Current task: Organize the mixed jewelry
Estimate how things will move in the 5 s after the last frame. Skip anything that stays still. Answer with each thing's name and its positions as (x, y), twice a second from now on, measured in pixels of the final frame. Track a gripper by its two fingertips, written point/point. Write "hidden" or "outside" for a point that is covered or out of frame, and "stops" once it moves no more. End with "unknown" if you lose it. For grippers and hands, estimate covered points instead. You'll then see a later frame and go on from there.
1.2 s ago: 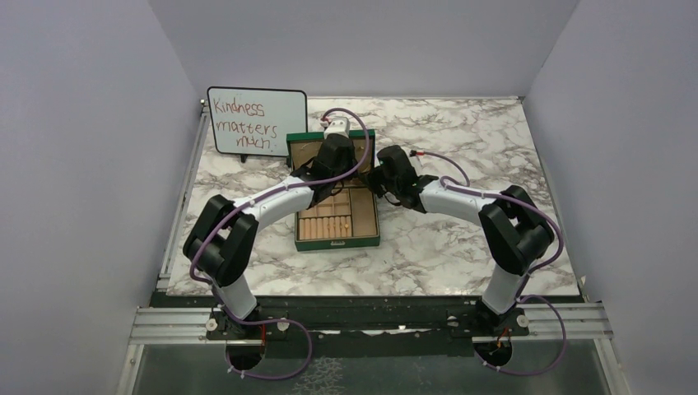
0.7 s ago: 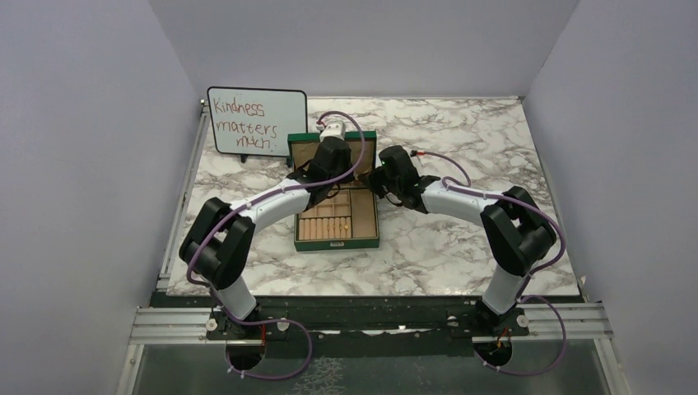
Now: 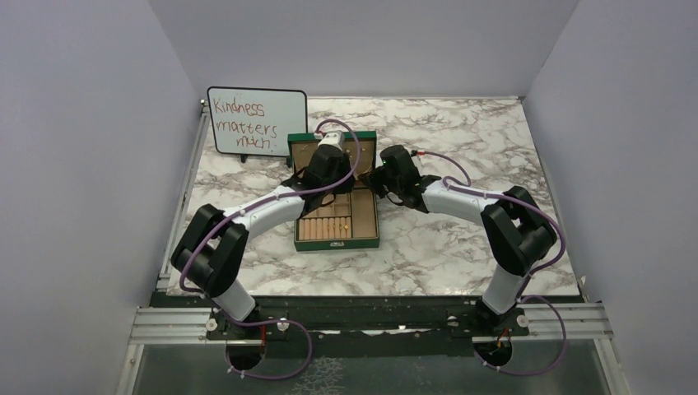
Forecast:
robot's left gripper: (347, 180)/(354, 179) (351, 177)/(356, 177) (353, 174)/(353, 174) (351, 165)/(351, 165) (349, 171)/(355, 171) (350, 169)/(356, 169) (348, 170)/(360, 170) (348, 169)/(363, 168) (349, 168)/(361, 167) (349, 167)/(360, 166) (339, 161)/(359, 159)
robot's right gripper: (360, 179)/(360, 179) (361, 179)/(361, 179) (361, 179)/(361, 179) (361, 180)/(361, 180) (361, 182)/(361, 182) (363, 183)/(363, 183) (363, 183)/(363, 183) (363, 184)/(363, 184) (362, 179)/(362, 179) (364, 177)/(365, 178) (382, 166)/(391, 175)

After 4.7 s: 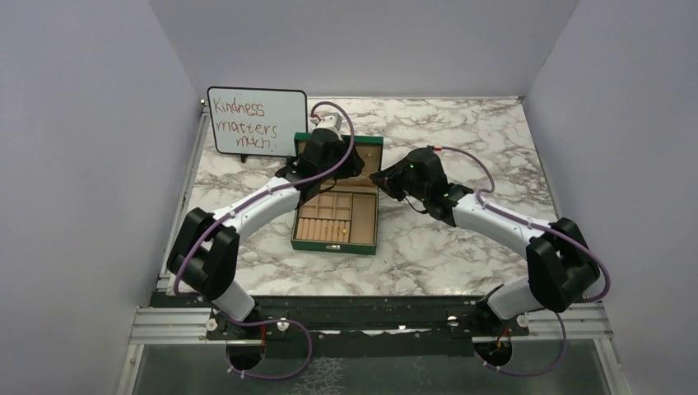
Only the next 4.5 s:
green jewelry box: (337, 194) (337, 194) (337, 194) (337, 196) (336, 204) (339, 210) stops
robot's left gripper: (348, 164)/(362, 162) (320, 158)/(347, 157) (293, 138)/(324, 134) (283, 144)/(314, 137) (276, 149)/(307, 142) (275, 181)/(306, 174) (288, 208)/(312, 202) (299, 221)/(312, 217) (292, 215)/(309, 212) (247, 189)/(281, 180)
robot's right gripper: (372, 175)/(375, 179) (382, 156)/(398, 164) (374, 129)/(388, 135) (376, 141)/(382, 143) (377, 160)/(382, 161) (379, 208)/(383, 208) (382, 227)/(387, 227) (378, 227)/(384, 227) (380, 219)/(388, 220) (432, 194)/(463, 198)

